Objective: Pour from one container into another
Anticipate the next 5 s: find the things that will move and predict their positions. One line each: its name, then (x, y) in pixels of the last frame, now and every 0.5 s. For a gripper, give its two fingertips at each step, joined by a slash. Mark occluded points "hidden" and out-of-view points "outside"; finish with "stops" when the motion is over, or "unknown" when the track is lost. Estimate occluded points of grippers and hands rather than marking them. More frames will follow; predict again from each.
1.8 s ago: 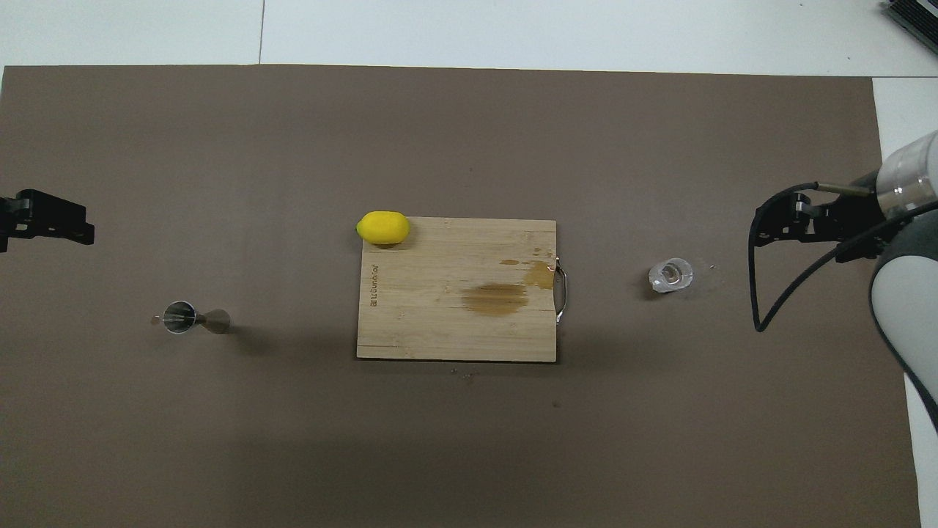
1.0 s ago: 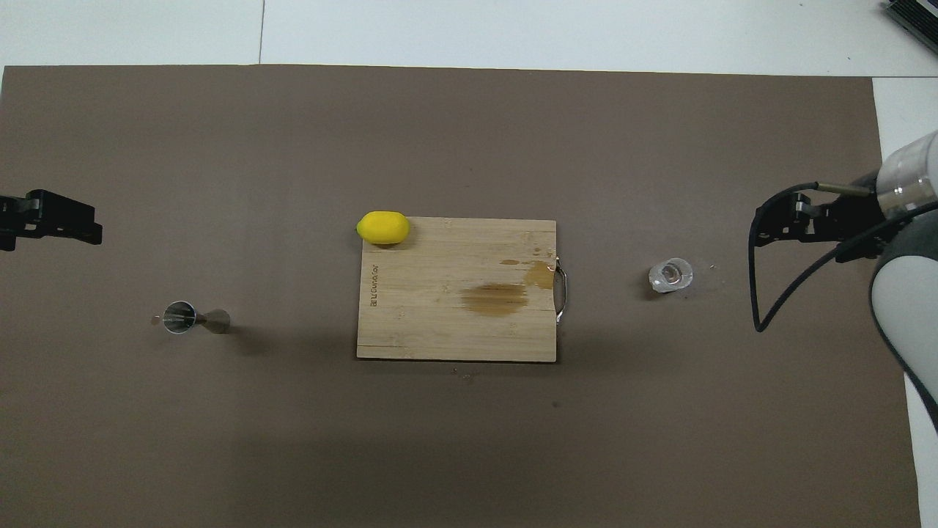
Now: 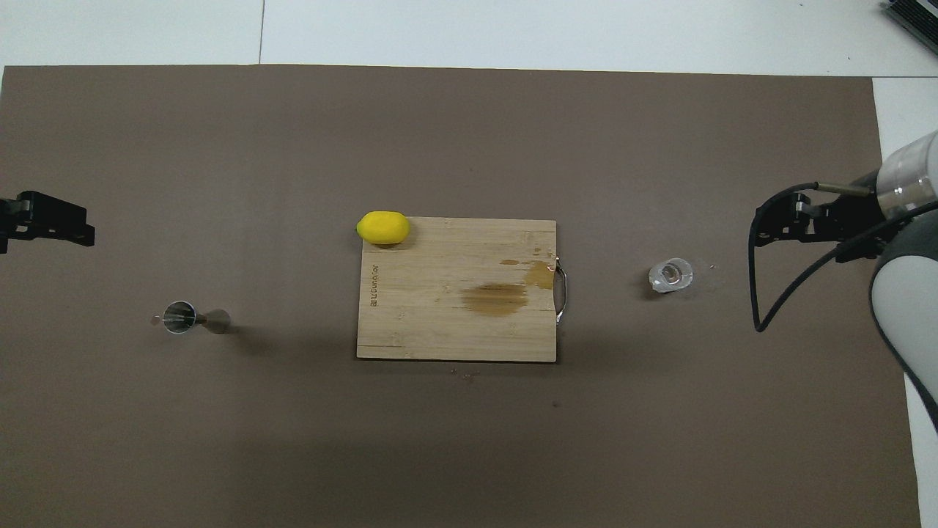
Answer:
robot's left gripper: (86, 235)/(3, 242) (130, 230)/(55, 231) (76, 246)/(31, 237) (63, 259)/(51, 232) (75, 297)/(84, 251) (129, 322)/(140, 272) (151, 331)/(161, 276) (171, 337)/(179, 280) (179, 336)/(189, 279) (174, 336)/(184, 279) (182, 331)/(190, 286)

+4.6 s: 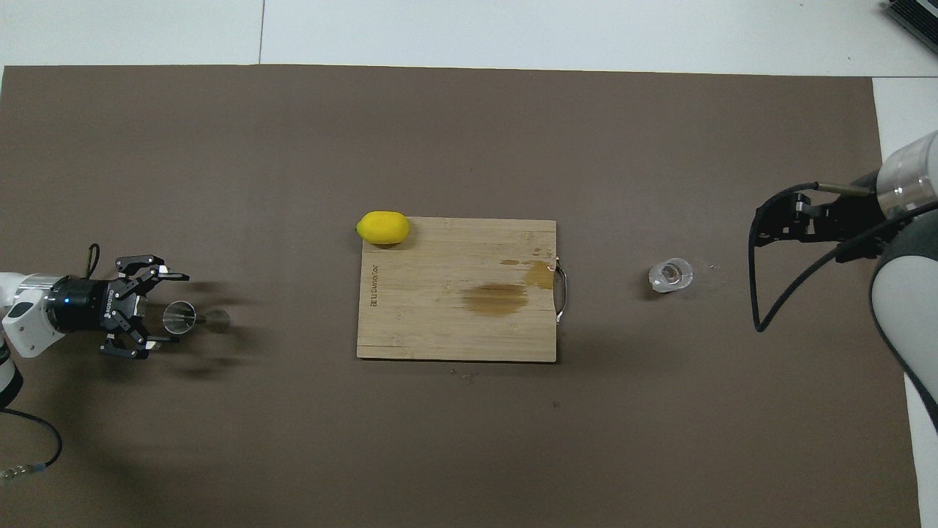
metal jigger: (193, 318) (193, 315) (193, 313) (193, 311) (205, 305) (253, 286) (327, 257) (395, 251) (472, 266) (495, 279) (497, 283)
robot's left gripper: (175, 336)/(184, 279) (183, 330)/(190, 287) (185, 325)/(191, 292) (185, 324)/(191, 292) (193, 317)/(200, 286) (245, 296)/(253, 263) (327, 260)/(333, 228) (396, 254)/(398, 223) (480, 263)/(477, 232) (506, 293)/(501, 261) (508, 292)/(503, 260)

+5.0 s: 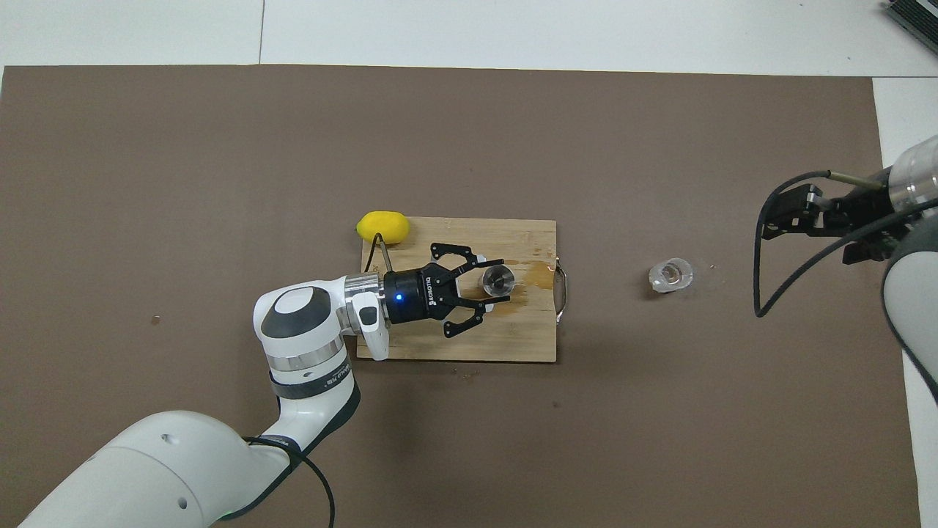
robot's left gripper: (508, 292)/(503, 260) (506, 295)/(500, 263) (500, 306)/(490, 255) (455, 294)/(442, 236) (350, 314)/(346, 257) (232, 326)/(242, 270) (111, 306)/(132, 250) (9, 285)/(22, 219) (19, 290)/(19, 229) (59, 313)/(28, 261) (88, 293)/(15, 277)
robot's right gripper: (845, 253)/(769, 231) (813, 251)/(754, 207) (774, 250)/(734, 197) (744, 251)/(721, 196) (718, 261)/(706, 208) (705, 276)/(697, 224) (700, 282)/(694, 231) (688, 281)/(683, 231) (678, 286)/(674, 236) (671, 296)/(666, 246) (670, 303)/(669, 254)

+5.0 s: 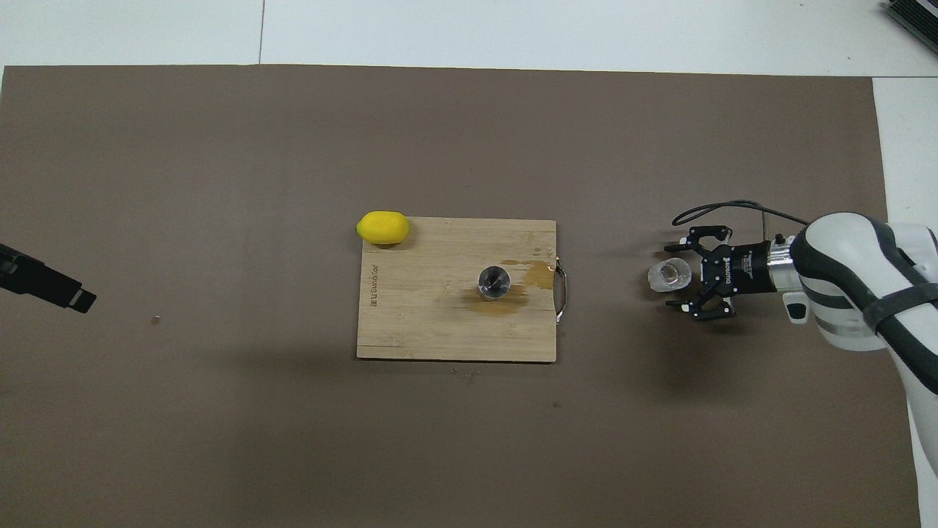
small clear glass: (670, 276) (670, 275) (666, 264) (646, 252) (581, 242) (536, 242) (522, 247) (523, 249) (514, 260) (512, 270) (513, 274)
robot's left gripper: (86, 295)/(15, 279) (38, 283)/outside (40, 268)/outside (29, 264)/outside (29, 262)/outside (36, 264)/outside (31, 265)/outside (35, 260)/outside (37, 258)/outside (38, 254)/outside (52, 250)/outside
robot's right gripper: (669, 303)/(668, 254) (667, 301)/(671, 253) (660, 291)/(663, 264) (637, 263)/(642, 235) (576, 253)/(578, 223) (533, 258)/(533, 228) (524, 262)/(522, 231) (533, 264)/(527, 232) (526, 274)/(516, 243) (531, 277)/(518, 248) (532, 279)/(518, 250)

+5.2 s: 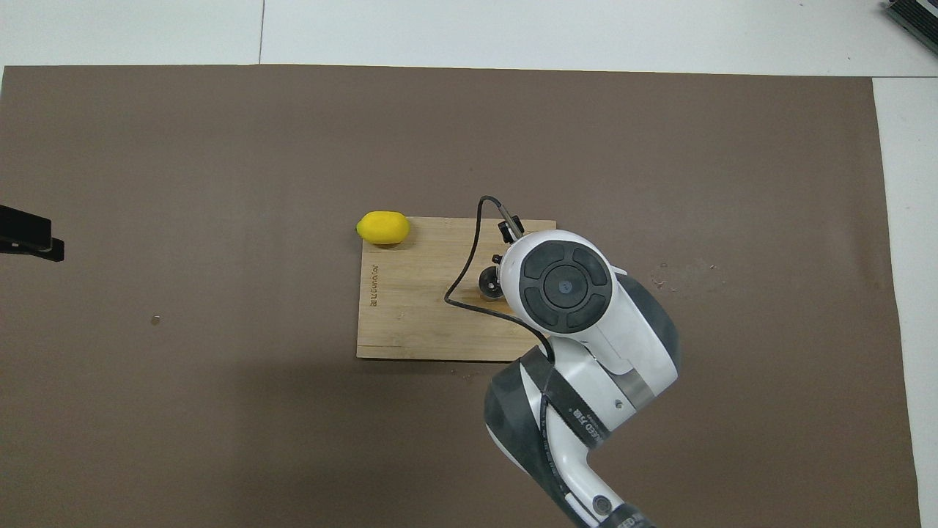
small clear glass: (513, 274) (515, 270) (523, 266) (590, 244) (652, 259) (675, 271) (671, 280) stops
robot's right gripper: (533, 279)/(519, 250) (531, 282)/(521, 251) (532, 278)/(527, 246) (588, 262)/(586, 232) (646, 274)/(643, 246) (672, 285)/(669, 258) (666, 295)/(662, 268) (678, 299)/(671, 251) (703, 289)/(694, 236) (698, 292)/(668, 244) (711, 275)/(657, 242)

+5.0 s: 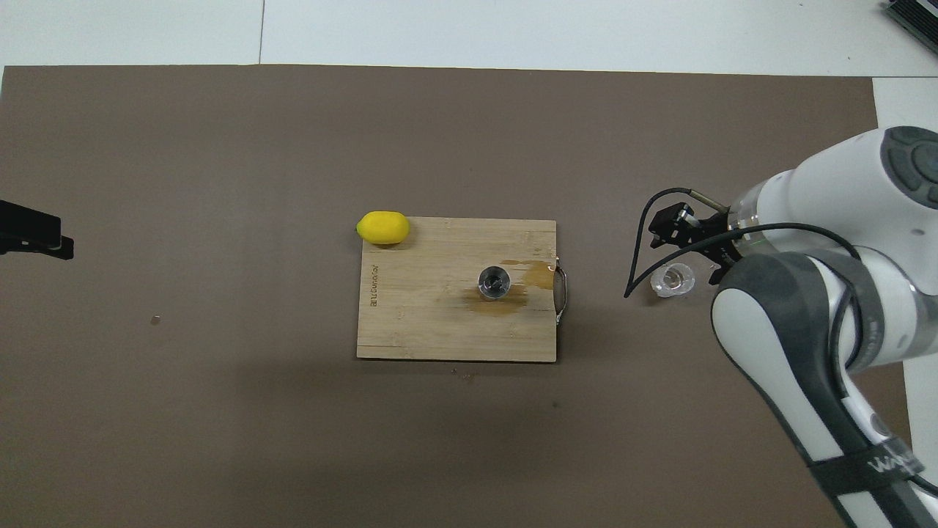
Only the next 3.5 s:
robot's right gripper: (708, 276)/(655, 242) (778, 241)/(707, 221) (800, 252)/(725, 232) (797, 261)/(722, 243) (801, 262)/(725, 242) (821, 258)/(744, 242) stops

